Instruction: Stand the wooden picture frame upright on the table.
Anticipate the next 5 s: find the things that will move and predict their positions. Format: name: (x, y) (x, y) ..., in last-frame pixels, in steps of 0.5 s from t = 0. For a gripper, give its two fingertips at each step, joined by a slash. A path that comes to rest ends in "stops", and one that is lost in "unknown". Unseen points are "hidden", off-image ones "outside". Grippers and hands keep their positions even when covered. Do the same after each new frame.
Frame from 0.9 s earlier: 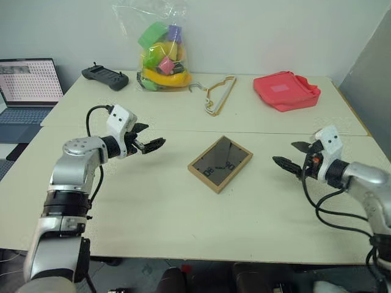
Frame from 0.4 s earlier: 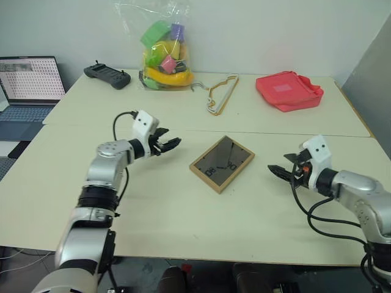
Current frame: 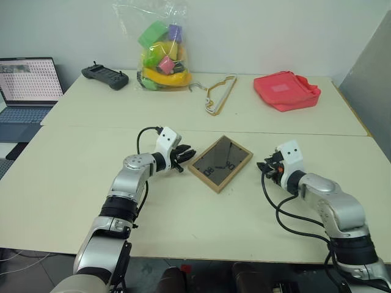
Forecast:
wooden picture frame: (221, 164) (222, 164) (211, 169) (211, 169) (210, 169) (206, 170) (201, 167) (204, 154) (210, 135) (211, 128) (213, 130)
left gripper: (191, 146)/(196, 151) (200, 165)/(202, 166) (189, 182)/(191, 184) (177, 182)/(179, 184) (184, 181)/(181, 185) (195, 179)/(185, 186) (201, 180)/(194, 188) (205, 173)/(199, 179) (211, 159)/(206, 164) (213, 155)/(207, 159) (214, 159)/(209, 162)
right gripper: (264, 159)/(257, 164) (244, 156)/(241, 161) (236, 176)/(233, 178) (251, 172)/(248, 173) (242, 171)/(240, 172) (230, 172)/(228, 173) (224, 173)/(222, 174) (226, 154)/(221, 158) (230, 123)/(221, 132) (221, 110)/(209, 122) (221, 121)/(212, 138)

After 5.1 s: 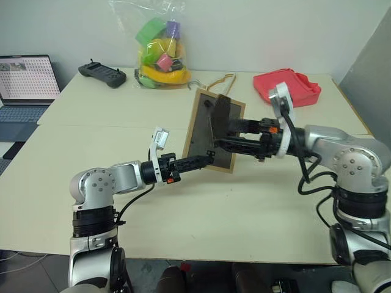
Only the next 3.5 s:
wooden picture frame: (214, 130) (210, 126) (216, 130) (219, 136) (221, 136) (222, 138) (224, 139) (225, 140)
left gripper: (214, 159)/(209, 163) (206, 153)/(200, 160) (212, 155)/(205, 164) (211, 153)/(201, 165) (202, 144)/(193, 158) (191, 146)/(193, 162) (180, 148)/(194, 166) (176, 146)/(193, 165)
right gripper: (222, 124)/(214, 142) (261, 140)/(271, 110) (241, 135)/(240, 114) (240, 132)/(234, 118) (239, 134)/(234, 126) (236, 143)/(230, 143) (233, 153)/(226, 159) (239, 159)/(230, 172)

